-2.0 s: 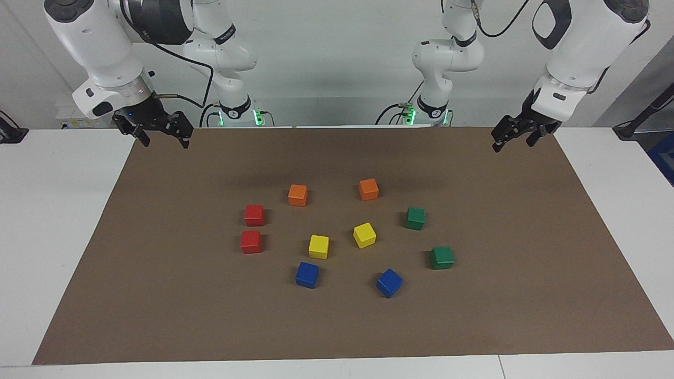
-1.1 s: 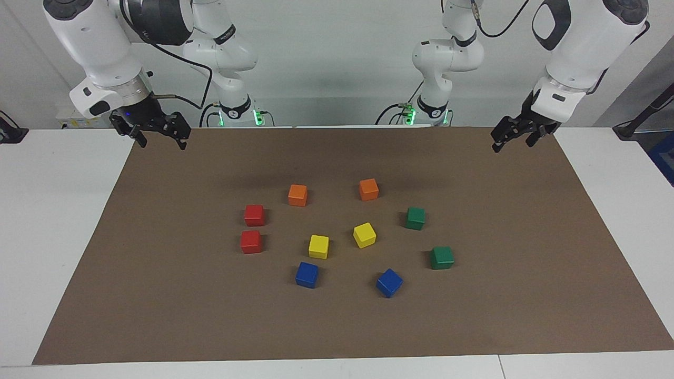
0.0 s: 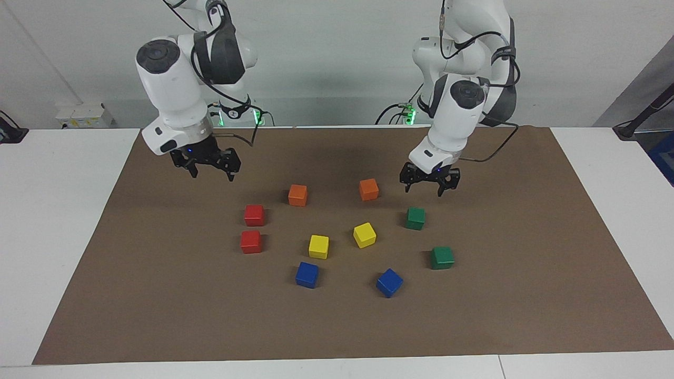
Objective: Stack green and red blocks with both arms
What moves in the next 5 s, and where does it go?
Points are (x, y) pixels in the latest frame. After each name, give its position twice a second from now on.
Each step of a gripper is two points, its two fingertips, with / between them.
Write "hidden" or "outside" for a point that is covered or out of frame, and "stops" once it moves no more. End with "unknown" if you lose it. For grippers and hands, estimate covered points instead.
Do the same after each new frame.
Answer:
red block: (254, 215) (254, 215) (254, 215) (254, 215) (254, 215) (242, 213) (194, 205) (168, 218) (174, 227) (179, 232) (180, 232)
green block: (415, 218) (415, 218) (415, 218) (415, 218) (415, 218) (430, 216) (487, 206) (524, 204) (526, 209) (522, 212) (520, 212)
robot's left gripper: (409, 190)/(439, 194) (403, 209)/(432, 216) (402, 218)/(430, 225) (401, 220)/(428, 226) (405, 222)/(422, 226) (408, 222)/(424, 226) (479, 208)/(496, 209) (520, 205)/(536, 204) (514, 217)/(528, 215) (511, 217)/(530, 216) (519, 218)/(549, 220)
robot's right gripper: (196, 175)/(230, 178) (225, 200)/(256, 203) (236, 205)/(265, 207) (239, 209)/(267, 210) (243, 214)/(271, 215) (243, 213)/(259, 214) (178, 204)/(197, 204) (160, 221)/(178, 220) (166, 228)/(184, 228) (170, 233)/(188, 233) (160, 224)/(191, 223)

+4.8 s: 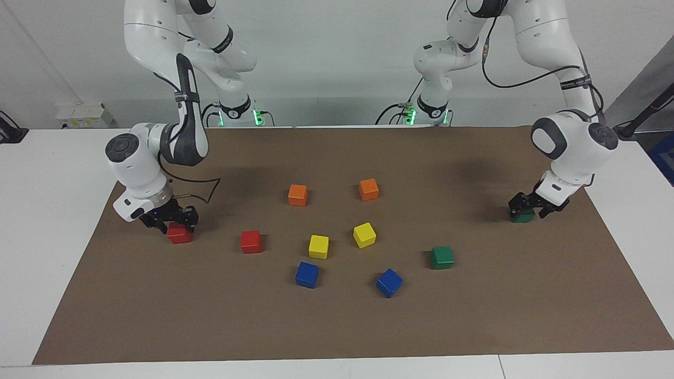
red block: (251, 241) (251, 241) (251, 241) (251, 241) (251, 241) (251, 241) (249, 238) (223, 224) (182, 213) (170, 217) (169, 221)
green block: (441, 257) (441, 257) (441, 257) (441, 257) (441, 257) (441, 257) (441, 257) (446, 256) (494, 237) (539, 211) (533, 203)
robot's left gripper: (514, 216)/(541, 216) (484, 227)/(515, 227) (436, 245)/(465, 244) (431, 255)/(459, 253) (431, 260)/(459, 258) (431, 261)/(459, 258) (431, 262)/(455, 260) (432, 262)/(449, 261) (483, 240)/(500, 239) (526, 216)/(543, 218) (523, 203)/(539, 205)
robot's right gripper: (166, 232)/(191, 230) (165, 202)/(197, 202) (216, 209)/(249, 210) (225, 231)/(257, 231) (230, 240)/(261, 240) (235, 242)/(265, 242) (242, 243)/(263, 242) (222, 222)/(241, 222) (159, 208)/(179, 207) (164, 219)/(183, 218) (161, 221)/(180, 220)

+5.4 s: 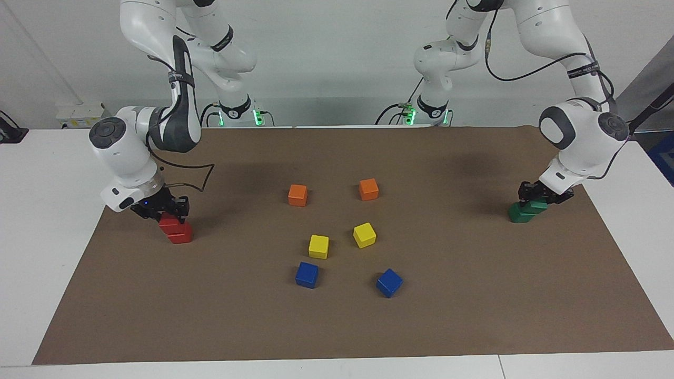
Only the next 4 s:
robot's left gripper: (524, 205)/(540, 207) (524, 207)/(541, 208) (524, 207)/(541, 208) (510, 205)/(539, 207) (514, 201)/(542, 204) (546, 181)/(581, 185) (527, 158)/(561, 157) (516, 137)/(551, 138) (511, 135)/(545, 137)
robot's right gripper: (163, 222)/(181, 222) (164, 224)/(182, 222) (164, 223)/(183, 222) (157, 222)/(187, 221) (158, 220)/(190, 218) (154, 198)/(189, 197) (145, 162)/(182, 161) (128, 130)/(167, 131) (128, 131)/(166, 132)

